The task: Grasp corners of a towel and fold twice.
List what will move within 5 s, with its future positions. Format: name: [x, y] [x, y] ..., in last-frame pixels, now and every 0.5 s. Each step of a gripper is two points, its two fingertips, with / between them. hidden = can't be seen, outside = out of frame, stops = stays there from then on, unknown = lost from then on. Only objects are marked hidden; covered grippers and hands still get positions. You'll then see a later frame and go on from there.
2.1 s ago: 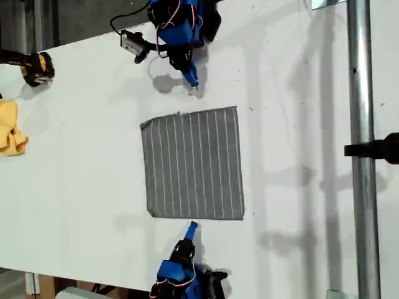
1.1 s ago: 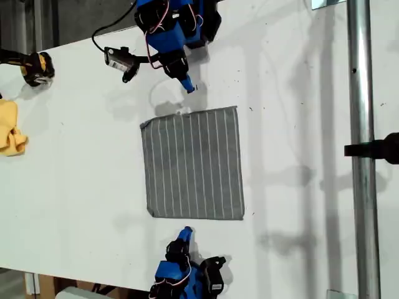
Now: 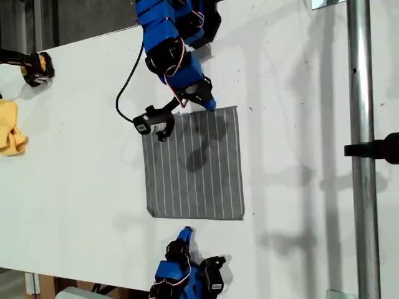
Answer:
robot's left gripper: [189, 225]/[189, 225] [189, 225]/[189, 225] [189, 225]/[189, 225] [189, 225]/[189, 225] [189, 225]/[189, 225] [189, 225]/[189, 225] [189, 224]/[189, 225] [183, 228]/[183, 228] [193, 220]/[193, 220] [216, 207]/[215, 207] [219, 208]/[207, 215]
robot's right gripper: [206, 108]/[206, 108] [206, 107]/[224, 115] [216, 112]/[233, 122] [219, 111]/[235, 121] [215, 111]/[230, 121] [215, 111]/[223, 117] [215, 112]/[216, 112] stops

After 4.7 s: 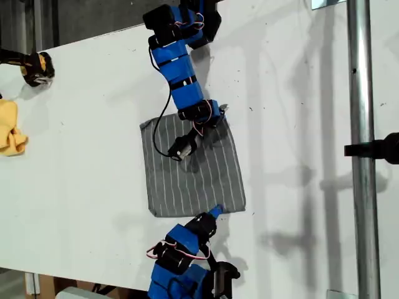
gray striped towel: [191, 164] [191, 164] [191, 164] [191, 164] [191, 164] [190, 164] [189, 163] [193, 164] [197, 166] [190, 166] [174, 165]
robot's left gripper: [219, 207]/[216, 209] [220, 208]/[208, 215] [234, 208]/[224, 216] [240, 207]/[229, 216] [238, 206]/[228, 215] [236, 202]/[229, 210] [237, 199]/[236, 200] [236, 202]/[235, 202] [245, 214]/[245, 215] [208, 201]/[208, 202] [168, 202]/[167, 203]
robot's right gripper: [216, 114]/[216, 114] [216, 114]/[216, 114] [216, 113]/[216, 113] [216, 113]/[216, 113] [216, 113]/[216, 113] [216, 113]/[216, 113] [217, 113]/[217, 113] [217, 115]/[217, 115] [229, 114]/[229, 114] [196, 124]/[196, 124] [155, 120]/[155, 120]

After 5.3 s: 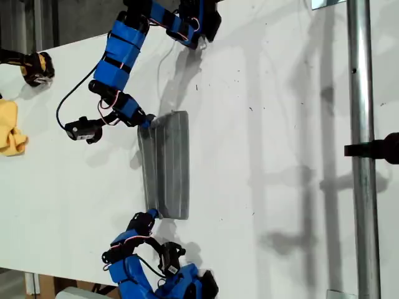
gray striped towel: [165, 165] [168, 165] [171, 165] [173, 164] [174, 164] [174, 164] [175, 164] [175, 164] [174, 164] [176, 155] [185, 127]
robot's left gripper: [156, 205]/[156, 206] [163, 205]/[163, 205] [180, 206]/[180, 207] [185, 208]/[183, 211] [170, 221]/[166, 233] [175, 226]/[174, 231] [182, 221]/[182, 223] [184, 222]/[184, 223] stops
robot's right gripper: [143, 120]/[143, 120] [158, 117]/[158, 117] [172, 114]/[172, 114] [178, 111]/[180, 113] [158, 97]/[167, 114] [159, 73]/[159, 92] [176, 81]/[171, 101] [178, 101]/[174, 121] [174, 119]/[172, 136] [173, 110]/[173, 111] [182, 80]/[182, 80]

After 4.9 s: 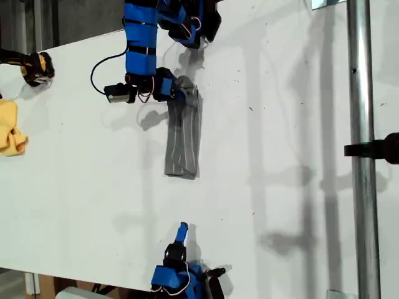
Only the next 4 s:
gray striped towel: [183, 129] [193, 117] [190, 127] [190, 134] [190, 140] stops
robot's left gripper: [185, 222]/[185, 224] [185, 223]/[185, 224] [185, 223]/[185, 224] [185, 223]/[185, 224] [187, 222]/[187, 224] [188, 222]/[188, 224] [192, 221]/[192, 223] [196, 223]/[196, 227] [197, 226]/[195, 228]
robot's right gripper: [180, 85]/[180, 86] [183, 83]/[183, 84] [179, 115]/[179, 115] [181, 141]/[181, 142] [187, 150]/[188, 158] [167, 143]/[168, 152] [157, 97]/[157, 98] [185, 77]/[184, 77] [188, 77]/[187, 80]

